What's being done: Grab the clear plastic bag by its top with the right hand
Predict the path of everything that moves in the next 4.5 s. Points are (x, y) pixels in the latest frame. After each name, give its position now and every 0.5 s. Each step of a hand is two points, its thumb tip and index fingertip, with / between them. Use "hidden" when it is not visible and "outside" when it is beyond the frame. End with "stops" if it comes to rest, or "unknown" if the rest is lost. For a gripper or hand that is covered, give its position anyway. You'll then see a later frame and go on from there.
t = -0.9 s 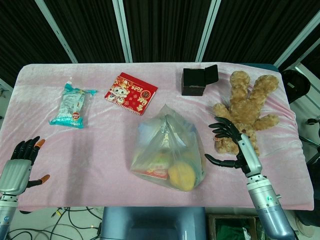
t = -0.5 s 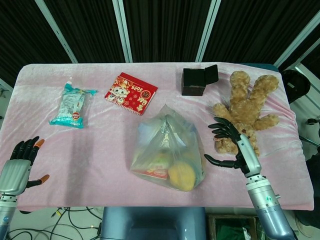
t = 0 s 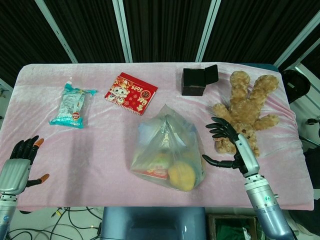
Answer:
clear plastic bag with groceries: (168, 151) (168, 151) (168, 151) (168, 151) (168, 151) (167, 151) (166, 151) (169, 152) (160, 154) (158, 140)
right robot hand: (202, 155)/(211, 118) (191, 153)/(199, 116) (175, 154)/(179, 119) (161, 157)/(166, 126) (150, 156)/(156, 127) (145, 149)/(146, 124) (139, 146)/(138, 123) (152, 129)/(154, 128) (150, 118)/(152, 121) (145, 97)/(147, 101)

